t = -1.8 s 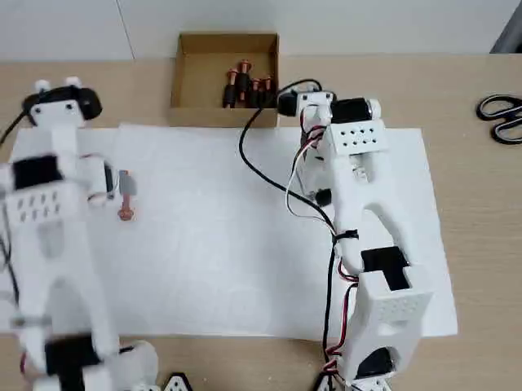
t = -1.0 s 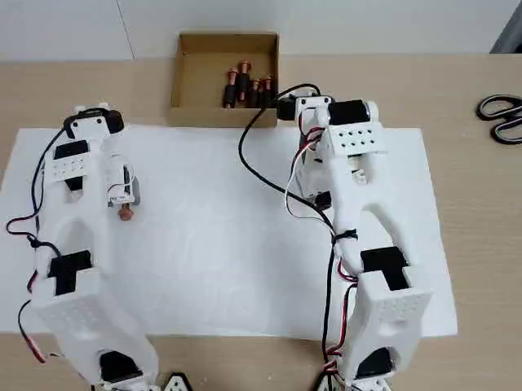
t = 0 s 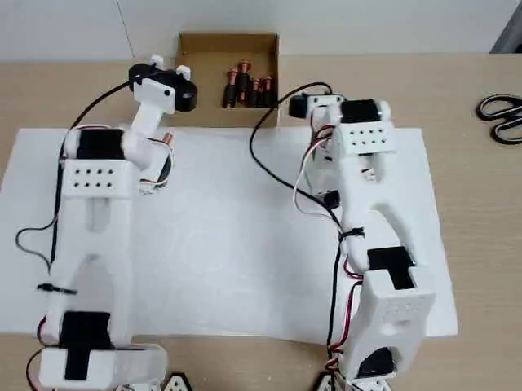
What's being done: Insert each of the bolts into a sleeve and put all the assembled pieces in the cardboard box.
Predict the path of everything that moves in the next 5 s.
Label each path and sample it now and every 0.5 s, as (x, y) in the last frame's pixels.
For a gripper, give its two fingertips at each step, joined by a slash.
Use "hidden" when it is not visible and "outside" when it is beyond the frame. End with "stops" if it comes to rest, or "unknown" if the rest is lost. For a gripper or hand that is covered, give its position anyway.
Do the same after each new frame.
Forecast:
copper bolt: (161, 153) (170, 189) (179, 209) (196, 213) (196, 213) (196, 213) (196, 213) (196, 213) (196, 213) (196, 215) (194, 218)
black sleeve: (331, 197) (359, 177) (363, 183) (363, 186) (363, 186) (363, 188) (362, 195) (362, 198) (361, 199) (361, 202) (360, 204)
left gripper: (153, 163)/(164, 168) (157, 188)/(162, 200) (170, 204)/(170, 217) (183, 207)/(182, 226) (168, 165)/(175, 186) (126, 161)/(150, 173) (112, 219)/(147, 218) (144, 213)/(174, 202) (159, 216)/(193, 200) (161, 222)/(196, 206) (167, 221)/(192, 207)
right gripper: (321, 195)/(340, 192) (349, 173)/(369, 173) (353, 180)/(373, 180) (353, 182)/(373, 182) (353, 182)/(373, 182) (353, 184)/(373, 184) (352, 192)/(372, 192) (352, 194)/(371, 194) (352, 195)/(371, 195) (351, 199)/(371, 198) (351, 200)/(370, 200)

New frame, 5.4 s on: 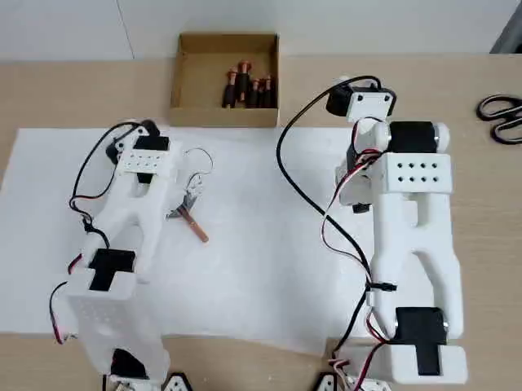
copper bolt: (190, 222) (174, 202) (171, 180) (191, 165) (197, 155) (197, 159) (216, 167) (239, 175) (260, 181) (267, 184) (272, 194)
black sleeve: (360, 204) (360, 204) hidden (346, 176) (329, 196) (321, 198) (300, 211) (284, 221) (282, 222) (279, 225) (280, 231)
left gripper: (174, 216)/(188, 207) (169, 185)/(180, 185) (169, 160)/(180, 162) (191, 141)/(205, 144) (189, 124)/(205, 125) (183, 127)/(204, 128) (204, 138)/(224, 139) (230, 150)/(248, 152) (251, 157)/(269, 159) (254, 159)/(273, 161) (261, 170)/(279, 171)
right gripper: (351, 200)/(370, 200) (351, 200)/(370, 200) (346, 182)/(367, 181) (335, 186)/(357, 180) (315, 194)/(340, 189) (308, 199)/(331, 195) (289, 212)/(310, 206) (273, 223)/(293, 215) (271, 224)/(292, 216) (268, 229)/(289, 220) (269, 235)/(289, 225)

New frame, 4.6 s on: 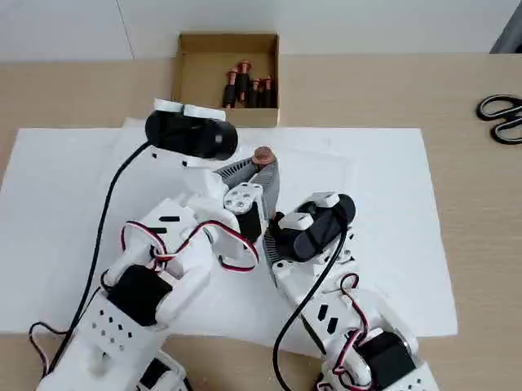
copper bolt: (268, 184) (273, 195) (272, 205) (273, 213) (276, 224) (287, 228) (313, 202) hidden hidden hidden hidden
black sleeve: (279, 226) (280, 231) (279, 233) (279, 233) (279, 233) (287, 229) (312, 202) hidden hidden hidden hidden
copper bolt with black sleeve: (230, 91) (230, 91) (230, 91) (230, 91) (230, 91) (230, 91) (230, 91) (230, 91) (230, 91) (230, 91) (219, 91)
left gripper: (254, 160)/(273, 161) (262, 171)/(280, 173) (260, 182)/(278, 185) (259, 194)/(280, 197) (254, 204)/(281, 215) (212, 210)/(259, 231) (153, 209)/(214, 225) (137, 208)/(199, 220) (137, 209)/(199, 222) (138, 212)/(199, 225) (124, 223)/(191, 236)
right gripper: (268, 230)/(289, 221) (269, 235)/(290, 226) (268, 237)/(289, 227) (268, 237)/(289, 227) (269, 237)/(289, 227) (276, 230)/(297, 222) (298, 199)/(321, 194) (277, 106)/(298, 102) (249, 61)/(268, 56) (238, 70)/(257, 64) (264, 75)/(287, 69)

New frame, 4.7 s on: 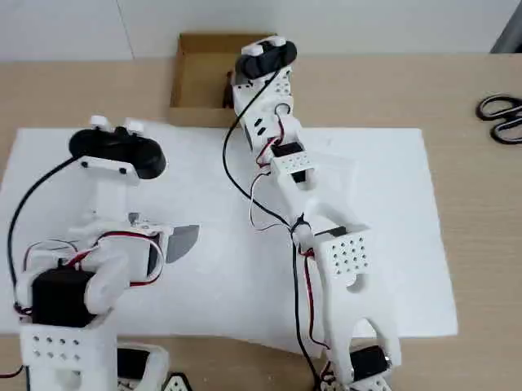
copper bolt with black sleeve: (230, 91) (211, 91) (192, 91) (184, 90) stops
left gripper: (139, 213)/(200, 226) (113, 230)/(185, 242) (88, 246)/(171, 259) (98, 242)/(176, 254) (130, 224)/(196, 234) (150, 215)/(208, 225) (153, 219)/(210, 232) stops
right gripper: (234, 73)/(252, 68) (283, 76)/(310, 70) (333, 79)/(368, 72) (356, 116)/(390, 110) (361, 175)/(387, 172) (362, 218)/(389, 218) (356, 236)/(398, 243) stops

